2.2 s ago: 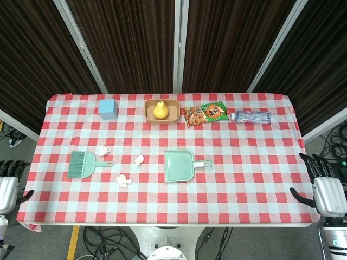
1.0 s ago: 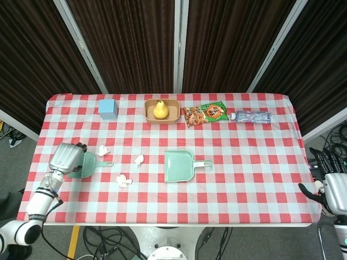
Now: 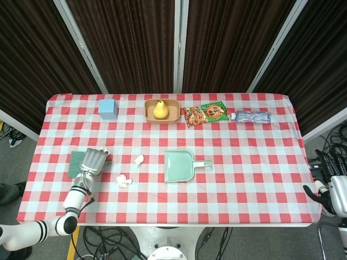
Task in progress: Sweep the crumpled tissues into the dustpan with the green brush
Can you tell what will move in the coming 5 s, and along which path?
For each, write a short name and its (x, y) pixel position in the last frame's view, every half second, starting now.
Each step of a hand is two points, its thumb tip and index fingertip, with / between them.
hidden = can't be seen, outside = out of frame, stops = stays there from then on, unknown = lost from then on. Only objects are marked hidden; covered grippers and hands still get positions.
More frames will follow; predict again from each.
green hand brush: (88, 164) (88, 164) (88, 164) (85, 165) (80, 167) (79, 168) (79, 168) (78, 167) (75, 164) (90, 154) (121, 156)
left robot hand: (103, 167)/(108, 153) (103, 166)/(107, 154) (103, 166)/(107, 155) (98, 167)/(102, 156) (91, 169)/(94, 159) (91, 171)/(94, 161) (91, 171)/(94, 161) (89, 168)/(92, 158) (86, 162)/(88, 153) (99, 152)/(102, 143) (130, 154)/(131, 144)
right robot hand: (304, 186)/(316, 151) (304, 186)/(316, 151) (302, 186)/(313, 150) (277, 183)/(280, 153) (237, 177)/(230, 157) (214, 172)/(208, 157) (205, 170)/(200, 156) (203, 168)/(198, 156) (204, 167)/(199, 155) (207, 165)/(201, 153) (203, 167)/(197, 154)

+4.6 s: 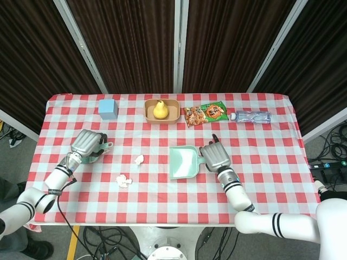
green hand brush: (93, 152) (128, 157) (149, 163) (139, 161) (125, 170) (133, 164) (145, 156) (149, 154) (143, 150) (164, 157) (175, 159)
green dustpan: (188, 162) (183, 164) (181, 162) (181, 164) (183, 164) (182, 165) (182, 164) (185, 159) (181, 158) (176, 158) (178, 158)
crumpled white tissue: (105, 149) hidden hidden (150, 151) (150, 151) (150, 151) (151, 152) hidden (154, 153) (169, 156) hidden
crumpled white tissue: (139, 160) (139, 160) hidden (145, 161) (146, 162) (149, 161) (153, 159) (160, 158) (162, 159) (173, 164) (182, 164)
crumpled white tissue: (124, 181) (124, 181) (125, 181) (125, 181) (125, 182) (135, 174) (147, 165) (154, 164) (155, 164) (168, 166) hidden
left robot hand: (102, 151)/(105, 141) (137, 155)/(138, 145) (156, 161)/(158, 151) (145, 159)/(146, 148) (133, 166)/(131, 156) (140, 160)/(138, 150) (151, 152)/(149, 142) (154, 150)/(152, 140) (149, 145)/(147, 136) (169, 151)/(167, 142) (179, 153)/(177, 143)
right robot hand: (207, 165)/(201, 153) (202, 167)/(196, 154) (199, 165)/(194, 153) (200, 166)/(195, 154) (202, 165)/(196, 154) (201, 166)/(195, 154) (201, 166)/(195, 154) (203, 162)/(198, 150) (199, 161)/(194, 149) (195, 161)/(191, 149) (196, 161)/(192, 149)

